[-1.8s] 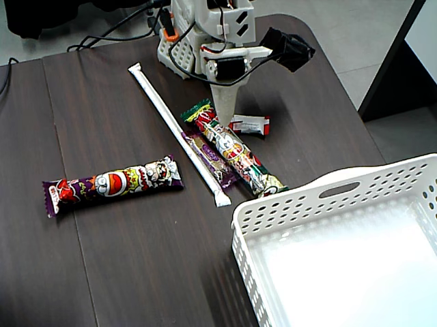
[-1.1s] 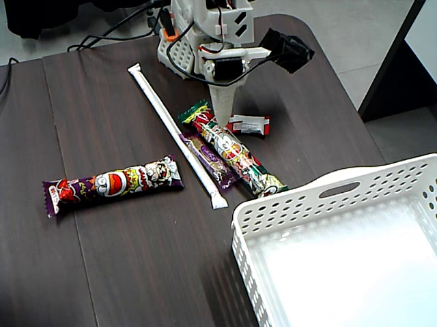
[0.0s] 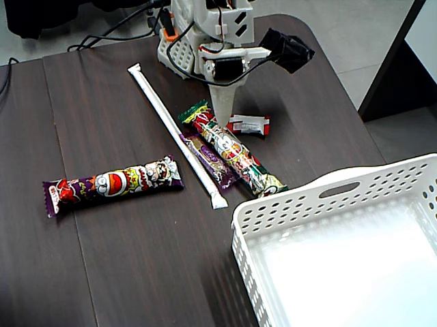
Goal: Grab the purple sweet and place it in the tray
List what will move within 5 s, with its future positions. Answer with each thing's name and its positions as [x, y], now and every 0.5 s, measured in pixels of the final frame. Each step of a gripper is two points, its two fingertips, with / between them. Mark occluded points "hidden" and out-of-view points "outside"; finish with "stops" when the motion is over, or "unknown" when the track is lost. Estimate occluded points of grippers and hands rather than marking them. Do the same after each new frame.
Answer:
white robot gripper: [223, 126]/[221, 123] [227, 128]/[225, 124] [224, 128]/[223, 124] [196, 124]/[196, 120] [168, 120]/[169, 116] [150, 117]/[151, 113] [140, 121]/[142, 117] [139, 145]/[141, 140] [138, 150]/[140, 145] [136, 153]/[138, 148] [130, 161]/[133, 156]

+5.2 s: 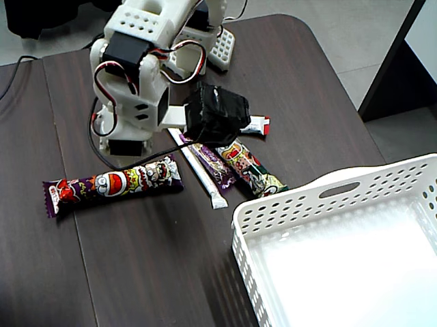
large purple snack stick: [113, 185] [113, 185] [113, 185] [113, 185] [113, 186] [112, 183] [144, 163] [196, 135] [264, 134] [332, 132] [376, 162]
white robot gripper: [126, 169]/[128, 163] [126, 189]/[130, 167] [129, 191]/[126, 167] [126, 201]/[121, 172] [123, 207]/[119, 177] [122, 198]/[118, 176] [154, 177]/[151, 159] [204, 152]/[202, 135] [277, 149]/[265, 131] [350, 146]/[328, 127] [395, 177]/[370, 156]

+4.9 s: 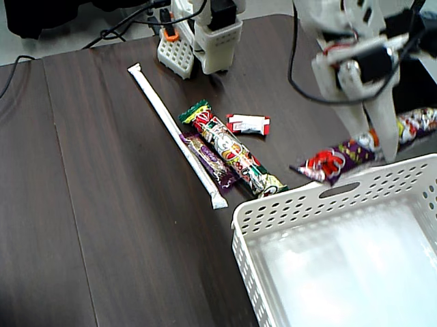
large purple snack stick: [371, 145] [382, 199] [373, 217] [370, 244] [367, 270] [369, 275] stops
white robot gripper: [391, 161]/[365, 140] [402, 212]/[378, 192] [392, 229]/[373, 204] [399, 239]/[375, 208] [406, 248]/[378, 212] [397, 245]/[367, 208] [364, 182]/[348, 162] [317, 133]/[308, 125] [259, 113]/[253, 107] [240, 111]/[236, 107] [232, 113]/[229, 110]

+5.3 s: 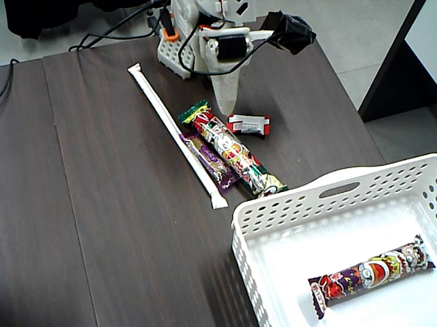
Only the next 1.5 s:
white robot gripper: [227, 114]/[225, 111] [225, 120]/[223, 117] [223, 126]/[221, 123] [223, 126]/[221, 123]

